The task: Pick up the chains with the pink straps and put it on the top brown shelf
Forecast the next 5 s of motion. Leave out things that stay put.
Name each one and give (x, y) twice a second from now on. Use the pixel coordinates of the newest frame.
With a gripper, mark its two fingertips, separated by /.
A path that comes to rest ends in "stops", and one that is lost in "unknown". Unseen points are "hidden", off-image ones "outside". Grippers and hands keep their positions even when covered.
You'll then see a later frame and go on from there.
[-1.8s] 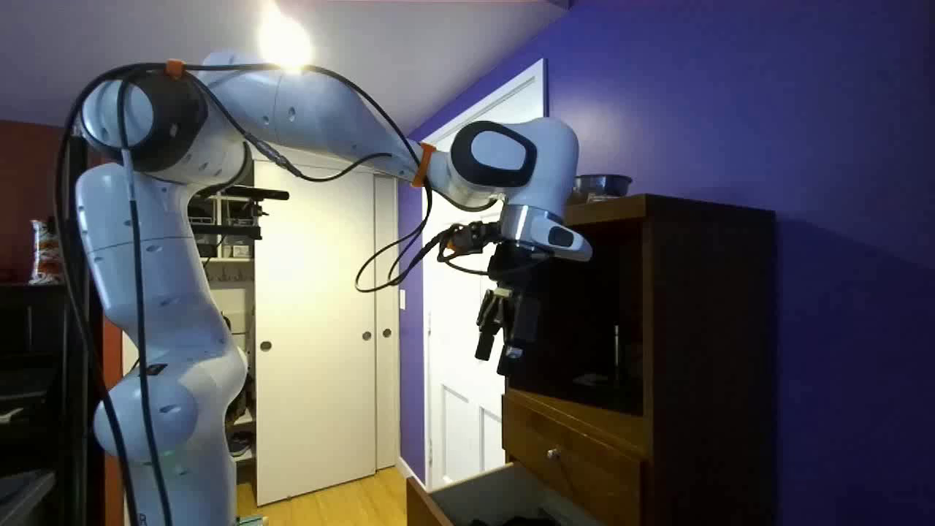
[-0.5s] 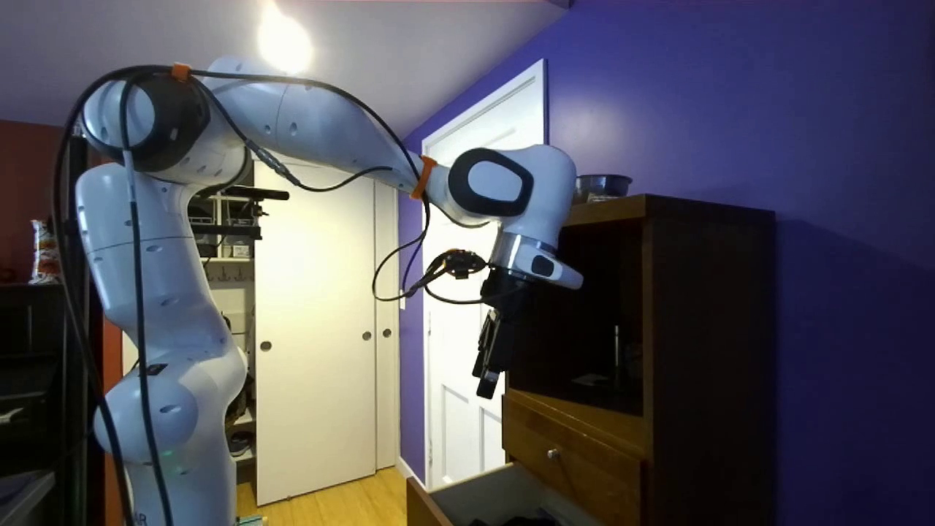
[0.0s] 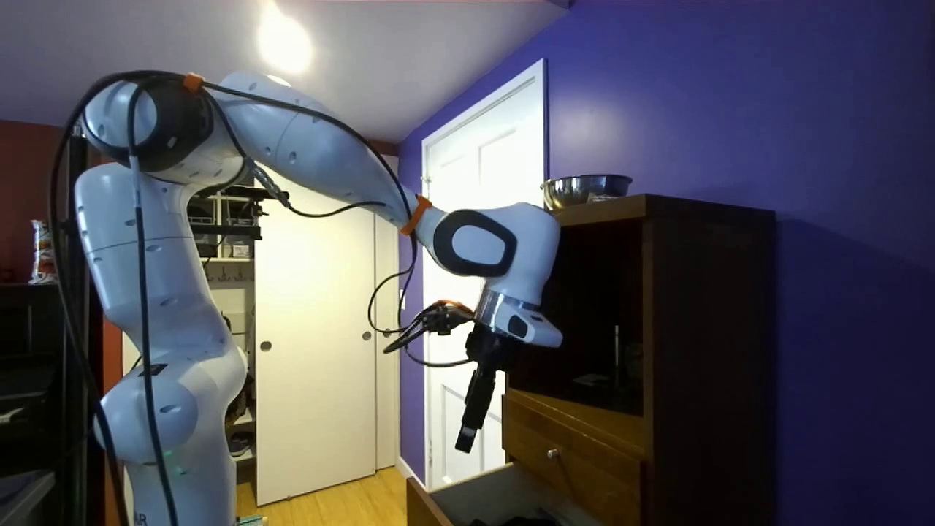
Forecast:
gripper: (463, 450)/(468, 426) (456, 488)/(463, 456) (466, 492)/(470, 459) (484, 495)/(484, 462) (509, 524)/(506, 489) outside/(519, 506) outside/(546, 519) outside outside outside outside

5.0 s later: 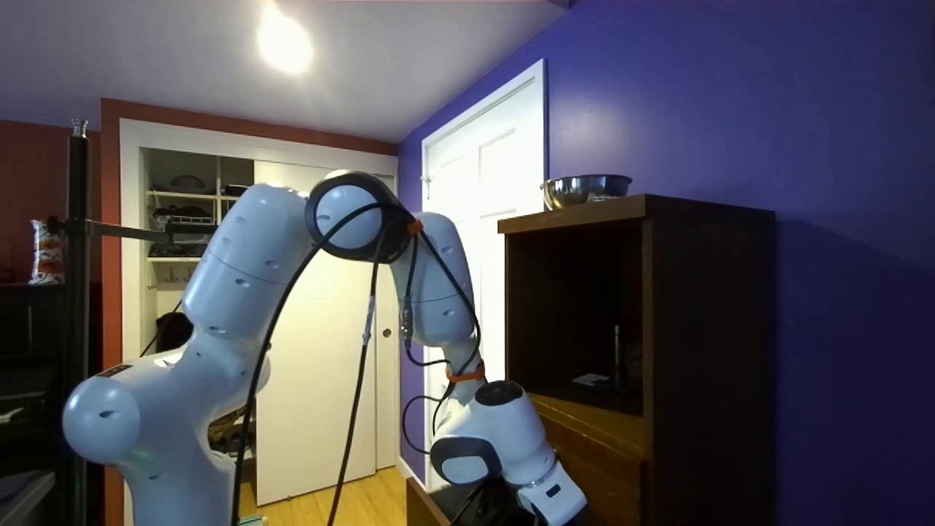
chain collar with pink straps: hidden hidden hidden hidden hidden hidden hidden hidden hidden (549, 522) (554, 493)
gripper: outside outside outside outside outside outside outside outside (567, 519)/(567, 517) (551, 505)/(551, 503) (547, 455)/(547, 453)

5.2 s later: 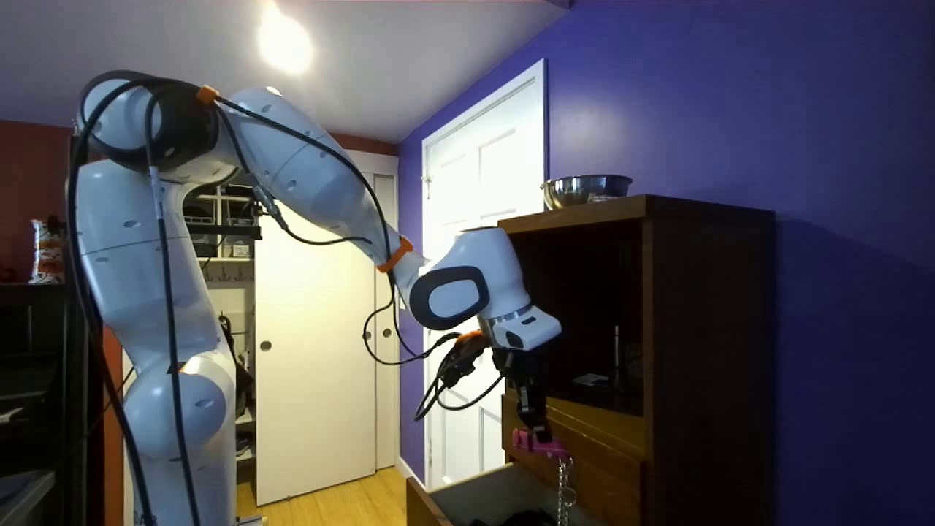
chain collar with pink straps: (555, 482) (556, 460) (558, 442) (559, 419) (564, 385) (563, 366) (564, 364) (567, 344) stops
gripper: (545, 439)/(546, 438) (544, 410)/(544, 408) (546, 387)/(546, 385) (545, 360)/(545, 358) (551, 321)/(551, 320) (555, 297)/(554, 296) (554, 297)/(554, 296) (557, 282)/(557, 281) (562, 262)/(561, 261) (555, 279)/(555, 278) (558, 282)/(558, 280)

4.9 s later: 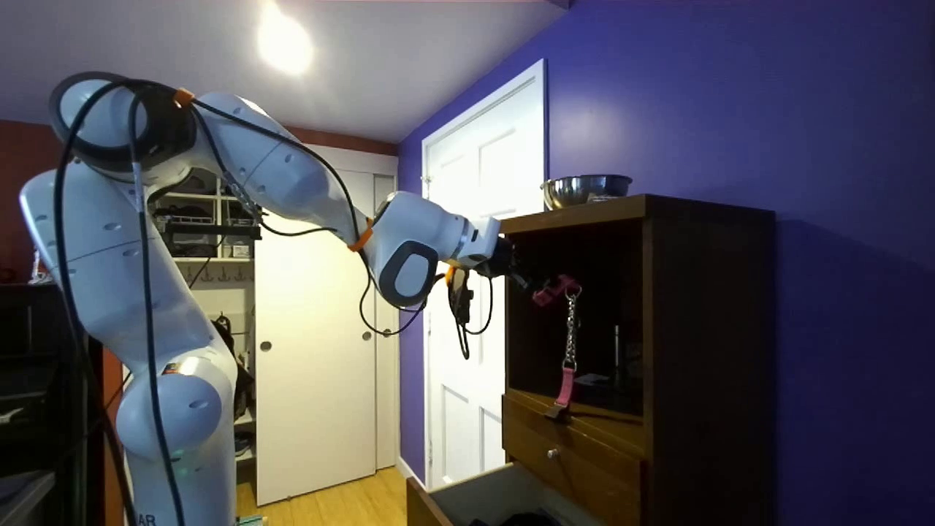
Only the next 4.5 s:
chain collar with pink straps: (564, 339) (579, 340) (589, 349) (588, 367) (585, 379) (579, 385) (573, 390) (567, 395) stops
gripper: (556, 283)/(555, 282) (570, 284)/(569, 282) (579, 299)/(578, 298) (584, 332)/(583, 330) (581, 353)/(580, 351) (570, 360)/(568, 358) (569, 359)/(558, 346) (575, 359)/(557, 340) (545, 347)/(530, 329) (496, 322)/(486, 311)

